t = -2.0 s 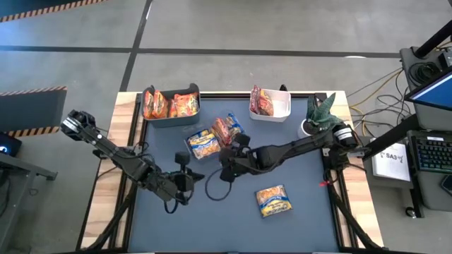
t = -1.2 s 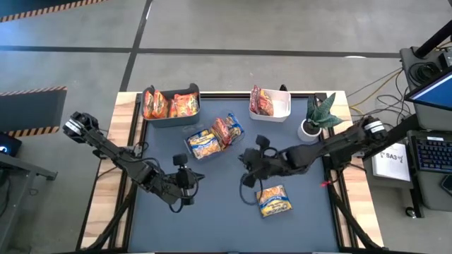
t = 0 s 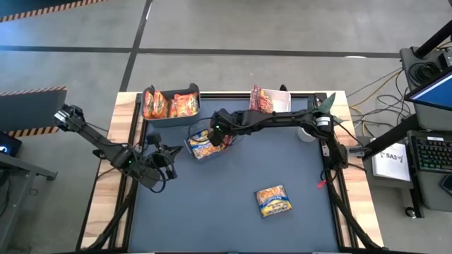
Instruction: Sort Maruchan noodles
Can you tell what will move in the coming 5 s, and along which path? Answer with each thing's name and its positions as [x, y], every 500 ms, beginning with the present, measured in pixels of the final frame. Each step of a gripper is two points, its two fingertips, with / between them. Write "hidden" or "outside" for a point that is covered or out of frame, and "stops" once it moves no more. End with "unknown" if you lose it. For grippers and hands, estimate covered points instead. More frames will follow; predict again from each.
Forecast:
red Maruchan noodle packet: [222, 132] [222, 133] [222, 133] [222, 133] [227, 116] [262, 104] [270, 104] [275, 104] stops
robot's right gripper: [217, 130]/[225, 125] [219, 131]/[226, 125] [218, 132]/[224, 128] [219, 130]/[221, 128] [227, 113]/[229, 111] [270, 94]/[273, 93] [272, 94]/[275, 93] [268, 97]/[273, 95] [267, 98]/[271, 96] [253, 126]/[254, 125] [262, 173]/[262, 173]

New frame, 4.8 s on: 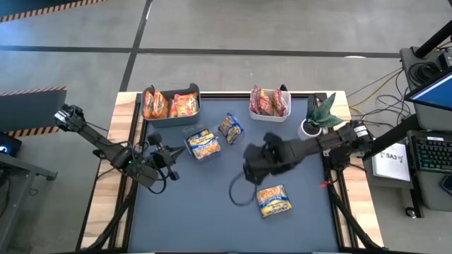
blue and yellow Maruchan noodle packet: [273, 200] [273, 200] [261, 199] [251, 198] stops
robot's left gripper: [186, 147]/[186, 147] [188, 148]/[188, 148] [189, 151]/[189, 151] [195, 155]/[195, 155] [215, 174]/[215, 174] [231, 195]/[231, 195] [241, 199]/[241, 199] [238, 194]/[238, 194] stops
robot's right gripper: [255, 154]/[255, 154] [271, 190]/[271, 190] [275, 193]/[275, 193] [241, 184]/[241, 184] [259, 184]/[259, 184] [271, 195]/[271, 195] [270, 197]/[273, 194] [270, 200]/[275, 191] [271, 203]/[274, 197] [272, 198]/[275, 193] [270, 195]/[274, 189]

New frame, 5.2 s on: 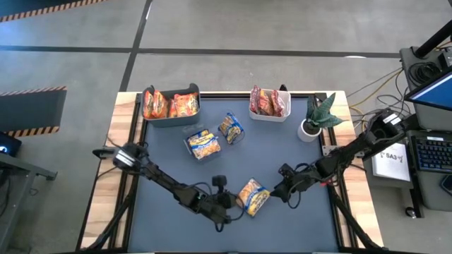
robot's right gripper: [270, 195]/[274, 189] [270, 195]/[274, 190] [269, 195]/[273, 190] [269, 195]/[273, 191] [268, 194]/[272, 190] [261, 200]/[263, 196] stops

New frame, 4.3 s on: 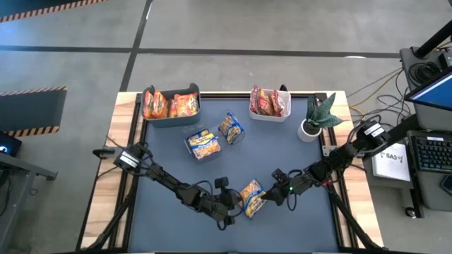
blue and yellow Maruchan noodle packet: [251, 198] [251, 198] [250, 197] [249, 196] [249, 191] [249, 191] [239, 184] [226, 176] [213, 168] [221, 139] [225, 124]
robot's left gripper: [240, 198]/[240, 198] [238, 193]/[239, 196] [237, 189]/[239, 195] [230, 181]/[232, 188] [221, 174]/[222, 181] [215, 170]/[217, 177] [203, 156]/[206, 162] [199, 153]/[202, 159] [184, 145]/[188, 150] stops
robot's right gripper: [261, 197]/[261, 196] [261, 197]/[261, 196] [261, 196]/[261, 196] [259, 195]/[260, 194] [258, 191]/[258, 190] [258, 191]/[258, 190] [256, 194]/[256, 193] [249, 205]/[249, 204] [225, 172]/[225, 170] [231, 129]/[232, 128] [228, 131]/[229, 129]

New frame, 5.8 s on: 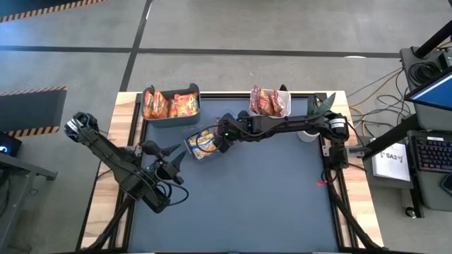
robot's left gripper: [182, 144]/[186, 150] [182, 144]/[186, 150] [171, 161]/[174, 167] [178, 171]/[178, 171] [183, 170]/[183, 171] [195, 195]/[195, 195] [187, 172]/[187, 172] [176, 151]/[176, 151] [175, 150]/[175, 150] [175, 149]/[175, 149] [174, 144]/[174, 144]
robot's right gripper: [223, 131]/[226, 128] [224, 127]/[229, 122] [224, 147]/[226, 142] [250, 151]/[251, 148] [268, 152]/[268, 148] [280, 153]/[279, 148] [286, 155]/[285, 150] [298, 152]/[297, 147] [298, 158]/[297, 153] [293, 164]/[291, 160] [287, 164]/[286, 160]

